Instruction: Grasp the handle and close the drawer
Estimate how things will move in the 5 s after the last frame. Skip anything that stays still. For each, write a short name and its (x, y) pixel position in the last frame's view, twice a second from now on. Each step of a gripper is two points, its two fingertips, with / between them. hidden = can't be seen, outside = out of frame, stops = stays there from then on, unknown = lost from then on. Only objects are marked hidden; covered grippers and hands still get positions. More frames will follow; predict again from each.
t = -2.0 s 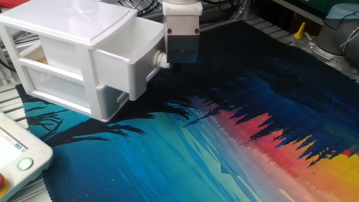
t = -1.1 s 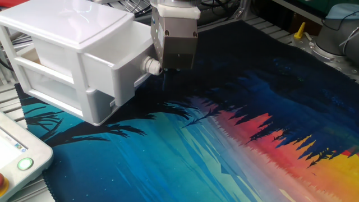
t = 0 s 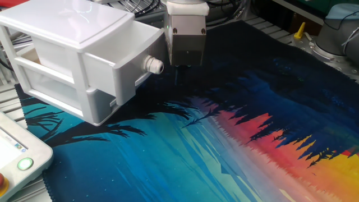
translucent drawer with white knob: (97, 56) (97, 56) (89, 55) (89, 55) (89, 55) (89, 55) (90, 55) (90, 55) (90, 56) (87, 54) (82, 51)
gripper: (179, 80)/(176, 68) (167, 84)/(168, 71) (154, 89)/(157, 76) (155, 86)/(158, 74) (154, 84)/(157, 72) (151, 84)/(155, 73) (148, 87)/(151, 75) (151, 85)/(152, 80) (153, 85)/(153, 83) (150, 83)/(151, 81) (142, 73)/(142, 71)

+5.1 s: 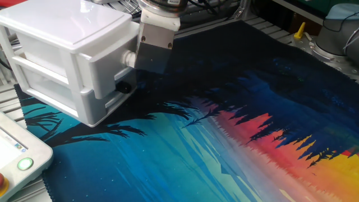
gripper: (140, 72)/(140, 70) (130, 64)/(130, 62) (133, 68)/(133, 66) (142, 72)/(143, 69) (169, 78)/(170, 76) (173, 86)/(173, 84) (179, 90)/(179, 88) (188, 92)/(188, 90) (192, 95)/(192, 93) (190, 91)/(191, 90) (159, 81)/(160, 79)

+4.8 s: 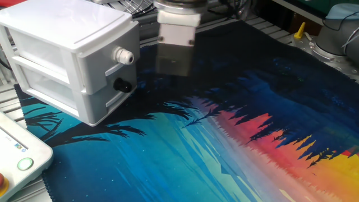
gripper: (174, 85)/(175, 83) (150, 79)/(151, 77) (153, 81)/(154, 79) (161, 82)/(161, 80) (169, 84)/(169, 82) (164, 80)/(164, 78) (152, 70)/(153, 69) (143, 67)/(145, 62) (132, 70)/(135, 60) (123, 73)/(127, 62) (116, 71)/(119, 66)

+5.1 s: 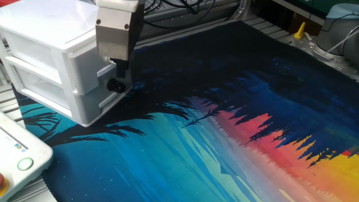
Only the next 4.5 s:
gripper: (116, 71)/(118, 66) (114, 67)/(116, 65) (112, 64)/(113, 62) (111, 62)/(112, 59) (114, 69)/(115, 67) (127, 81)/(126, 70) (150, 94)/(144, 78) (170, 101)/(162, 83) (181, 91)/(180, 89) (187, 92)/(186, 90)

